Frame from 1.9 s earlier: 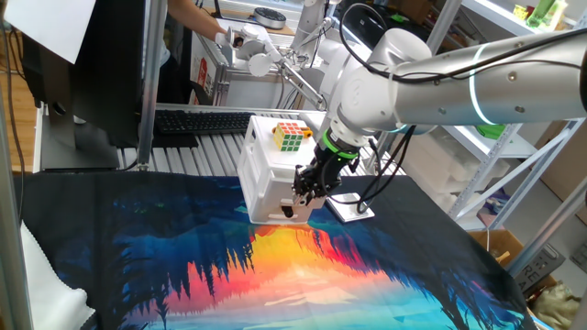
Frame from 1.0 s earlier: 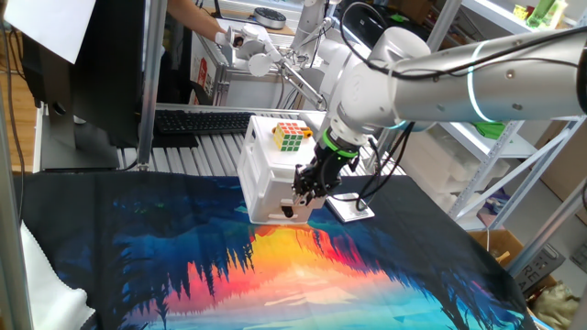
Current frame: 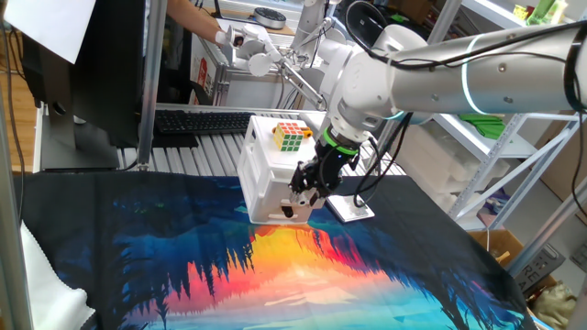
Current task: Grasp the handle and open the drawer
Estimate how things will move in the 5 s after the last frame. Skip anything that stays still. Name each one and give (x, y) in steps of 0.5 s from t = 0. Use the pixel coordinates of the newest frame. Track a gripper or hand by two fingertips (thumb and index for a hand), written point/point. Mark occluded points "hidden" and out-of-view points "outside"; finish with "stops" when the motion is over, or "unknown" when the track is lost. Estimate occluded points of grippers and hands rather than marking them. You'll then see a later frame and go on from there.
operator's hand: (237, 35)/(240, 41) (236, 34)/(240, 40) (236, 33)/(239, 40) (233, 23)/(237, 29) (230, 10)/(234, 16) (227, 2)/(232, 8) stops

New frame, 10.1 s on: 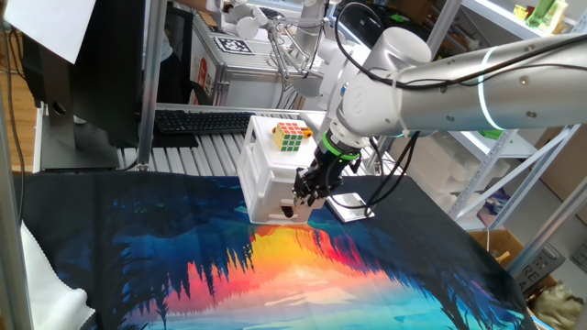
white plastic drawer: (288, 168) (288, 168) (288, 168) (288, 168) (287, 167) (287, 167) (287, 169) (288, 174) (289, 178) (290, 182) (293, 187)
gripper: (296, 205)/(306, 205) (298, 206)/(305, 206) (298, 206)/(303, 207) (288, 206)/(307, 208) (292, 202)/(305, 202) (295, 201)/(302, 201) (295, 203)/(302, 204) (296, 209)/(304, 210) (295, 213)/(303, 214) (295, 217)/(303, 218) (298, 224)/(306, 224)

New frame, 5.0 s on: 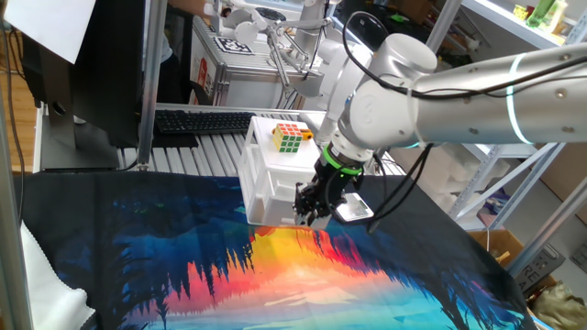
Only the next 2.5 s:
operator's hand: (224, 6)/(227, 13) (225, 8)/(228, 15) (225, 8)/(228, 15) (227, 8)/(230, 15) (236, 6)/(239, 12) (246, 8)/(249, 14)
gripper: (298, 225)/(306, 226) (300, 233)/(309, 234) (300, 234)/(309, 235) (298, 233)/(321, 236) (317, 230)/(343, 233) (346, 235)/(361, 237)

